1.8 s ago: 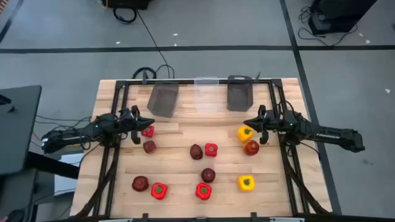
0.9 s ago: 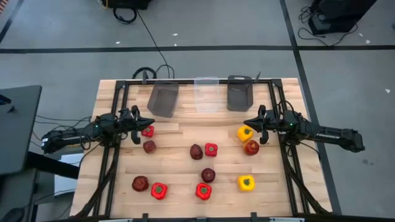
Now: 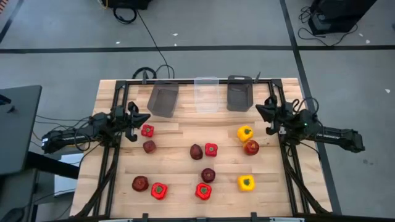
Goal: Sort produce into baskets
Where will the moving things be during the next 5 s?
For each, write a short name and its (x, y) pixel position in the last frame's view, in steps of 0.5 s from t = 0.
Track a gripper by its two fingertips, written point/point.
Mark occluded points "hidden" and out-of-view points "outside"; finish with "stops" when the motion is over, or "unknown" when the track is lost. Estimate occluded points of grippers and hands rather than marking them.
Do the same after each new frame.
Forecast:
yellow bell pepper: (246, 133) (246, 133) (246, 133) (246, 133) (236, 135) (229, 137) (231, 134) (231, 124) stops
robot's left gripper: (150, 116)/(150, 116) (155, 108)/(157, 114) (159, 107)/(162, 114) (160, 106)/(162, 113) (158, 104)/(162, 111) (158, 104)/(162, 110) (159, 106)/(162, 113) (161, 110)/(164, 117) (162, 112)/(165, 119) (163, 110)/(167, 119) (164, 112)/(168, 121)
robot's right gripper: (256, 106)/(256, 105) (248, 116)/(249, 114) (246, 130)/(250, 126) (248, 134)/(249, 131) (248, 130)/(249, 129) (236, 136)/(239, 127) (231, 137)/(235, 126) (229, 127)/(235, 118) (231, 126)/(235, 114) (227, 127)/(231, 116) (226, 130)/(230, 119)

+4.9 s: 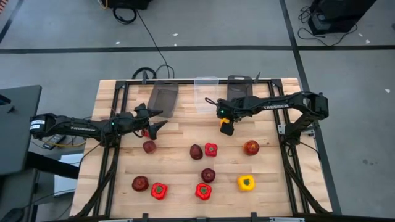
yellow bell pepper: (227, 123) (229, 126) (231, 129) (232, 130) (232, 130) (229, 125) (230, 123) (231, 123) (225, 118) (229, 107) (235, 96)
robot's right gripper: (225, 129)/(229, 118) (230, 131)/(233, 122) (229, 124)/(231, 116) (228, 123)/(237, 116) (228, 132)/(242, 127) (224, 131)/(238, 128) (225, 122)/(239, 119) (222, 123)/(235, 119) (219, 121)/(229, 117) (226, 88)/(238, 82) (231, 87)/(244, 80)

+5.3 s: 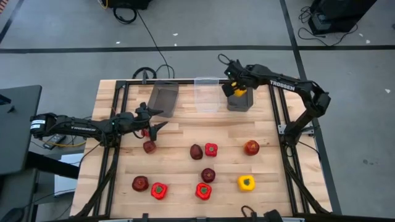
robot's left gripper: (164, 111)/(168, 122) (165, 110)/(169, 121) (165, 108)/(169, 120) (165, 109)/(169, 120) (165, 109)/(169, 121) (165, 109)/(169, 121) (165, 109)/(169, 120) (165, 110)/(169, 121) (166, 113)/(169, 124) (168, 118)/(171, 127) (170, 122)/(173, 131)
robot's right gripper: (230, 89)/(243, 83) (237, 83)/(250, 77) (231, 89)/(242, 82) (234, 92)/(247, 86) (233, 119)/(245, 111) (230, 145)/(244, 138) (224, 157)/(236, 149) (221, 168)/(230, 160) (236, 179)/(249, 175) (239, 186)/(251, 178) (240, 187)/(252, 179)

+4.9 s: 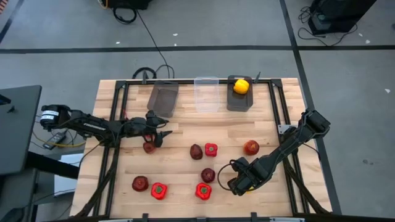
yellow bell pepper: (248, 184) (254, 192) (265, 191) (266, 190) hidden (263, 184) (259, 182) (255, 179) (247, 135) (241, 100) (240, 94)
robot's right gripper: (239, 187)/(252, 179) (245, 190)/(257, 182) (251, 176)/(261, 169) (263, 187)/(276, 176) (259, 193)/(275, 186) (260, 194)/(276, 188) (255, 192)/(270, 188) (250, 189)/(262, 184) (241, 140)/(254, 136) (238, 102)/(251, 97) (237, 96)/(250, 90)

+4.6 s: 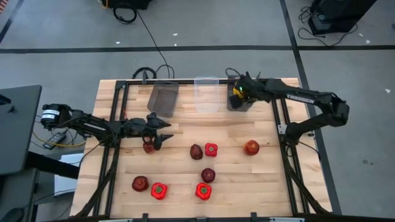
small red bell pepper: (148, 135) (148, 134) (147, 132) (147, 131) hidden hidden hidden (165, 113) (179, 104) (193, 94) (205, 86)
robot's left gripper: (172, 125)/(174, 135) (174, 123)/(176, 133) (153, 118)/(158, 129) (142, 118)/(152, 128) (145, 123)/(150, 129) (147, 126)/(150, 130) (152, 129)/(152, 129) (167, 107)/(167, 107) (201, 88)/(201, 88) (204, 81)/(204, 82) (201, 80)/(204, 84)
robot's right gripper: (236, 100)/(248, 95) (236, 95)/(248, 89) (224, 103)/(235, 95) (214, 105)/(223, 96) (215, 107)/(224, 98) (214, 107)/(223, 99) (214, 110)/(223, 101) (219, 113)/(227, 105) (220, 112)/(229, 104) stops

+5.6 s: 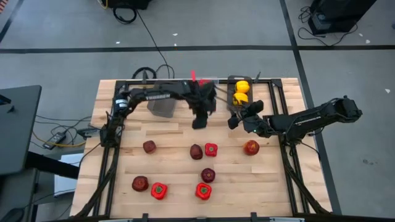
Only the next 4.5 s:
small red bell pepper: (211, 150) (211, 150) (211, 150) (211, 150) (212, 139) (210, 123) (206, 109) (202, 94) stops
robot's left gripper: (208, 118)/(207, 124) (212, 141)/(211, 147) (213, 145)/(211, 151) (213, 147)/(213, 150) (212, 139)/(212, 140) (213, 98)/(213, 98) (201, 87)/(202, 87) (202, 87)/(202, 89) (205, 82)/(206, 86) (200, 115)/(199, 120)
robot's right gripper: (229, 108)/(240, 101) (241, 112)/(252, 106) (241, 115)/(252, 108) stops

